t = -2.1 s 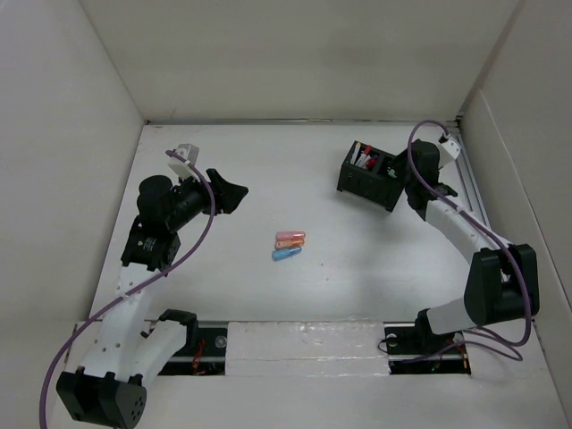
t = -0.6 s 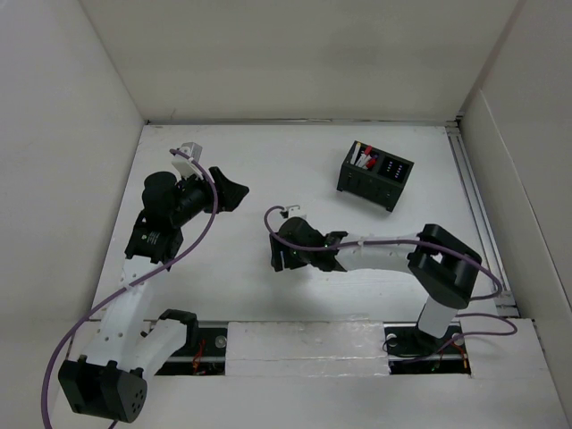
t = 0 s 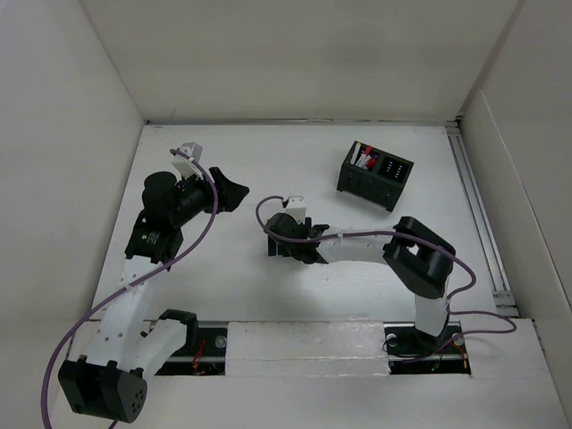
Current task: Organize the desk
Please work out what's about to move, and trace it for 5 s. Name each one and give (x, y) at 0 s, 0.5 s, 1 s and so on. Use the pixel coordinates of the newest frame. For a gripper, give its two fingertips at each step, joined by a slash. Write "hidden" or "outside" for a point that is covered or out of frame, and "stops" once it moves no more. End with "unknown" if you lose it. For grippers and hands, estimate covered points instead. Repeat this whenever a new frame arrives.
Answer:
blue highlighter: (286, 254) hidden hidden (357, 180) (383, 176) hidden hidden hidden hidden hidden hidden
pink highlighter: hidden hidden (283, 223) (283, 223) (283, 223) (283, 223) (283, 223) hidden hidden (290, 213) (290, 213)
robot's right gripper: (274, 245)/(296, 243) (286, 242)/(298, 242) (309, 244)/(316, 245) (362, 165)/(367, 170) (399, 157)/(405, 164) (362, 160)/(364, 161) (284, 230)/(304, 230) (277, 240)/(298, 238) (282, 228)/(299, 227) (304, 232)/(311, 232) (336, 186)/(343, 189)

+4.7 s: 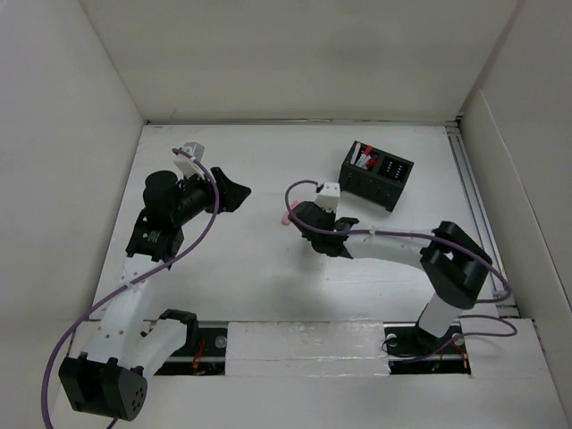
pink highlighter: (290, 213) (290, 213) (290, 213) (290, 213) (290, 213) (290, 213) hidden hidden (390, 171) hidden hidden
robot's right gripper: (310, 224)/(318, 224) (379, 163)/(386, 167) (392, 161)/(404, 172) (332, 173)/(336, 175) (287, 202)/(308, 204) (289, 214)/(303, 214) (304, 217)/(307, 217) (386, 155)/(388, 157) (392, 156)/(403, 167) (352, 158)/(352, 158) (311, 204)/(311, 204)

